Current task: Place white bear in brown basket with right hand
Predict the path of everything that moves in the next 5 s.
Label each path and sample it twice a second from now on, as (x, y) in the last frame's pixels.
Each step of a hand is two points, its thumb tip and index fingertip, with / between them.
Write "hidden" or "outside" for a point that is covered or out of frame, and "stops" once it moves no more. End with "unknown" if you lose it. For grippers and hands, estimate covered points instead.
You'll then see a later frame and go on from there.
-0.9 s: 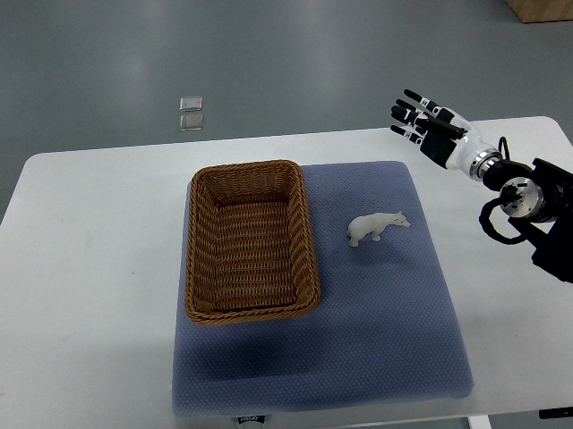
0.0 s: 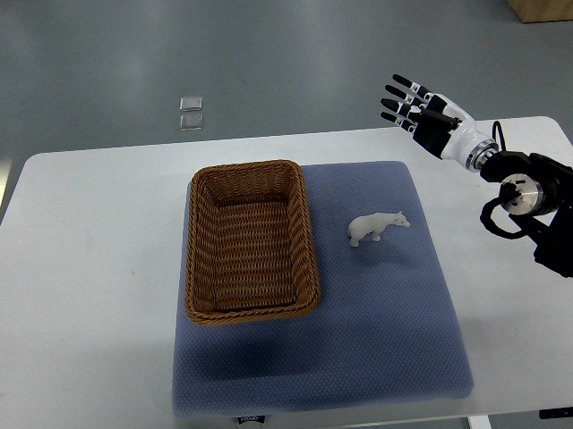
white toy bear: (377, 228) (377, 228) (377, 228) (377, 228) (377, 228) (376, 226) (372, 217) (332, 172) (253, 191) (248, 208) (260, 211)
black and white robot hand: (412, 111)/(381, 115) (403, 154)/(368, 139) (393, 197)/(354, 163) (387, 237)/(344, 188) (374, 241)/(338, 209) (370, 234)/(348, 219) (364, 224)/(344, 213) (325, 181)/(304, 169) (247, 203)/(225, 188) (242, 220)/(221, 206) (254, 223)/(234, 210)

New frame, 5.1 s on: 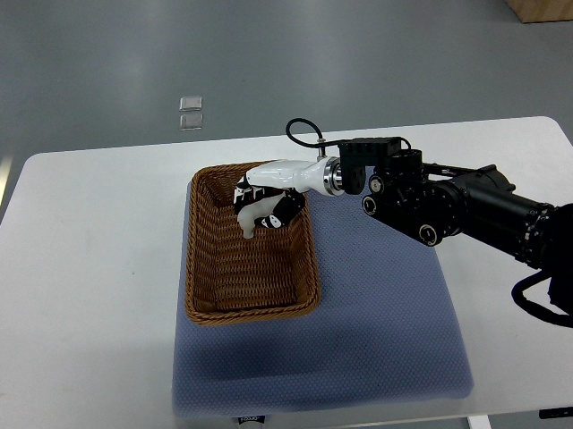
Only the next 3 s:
black and white robot hand: (256, 223)/(236, 210) (260, 229)/(241, 216) (266, 236)/(224, 198) (245, 227)/(201, 173) (319, 153)/(286, 138) (366, 123)/(337, 126) (383, 123)/(354, 128)

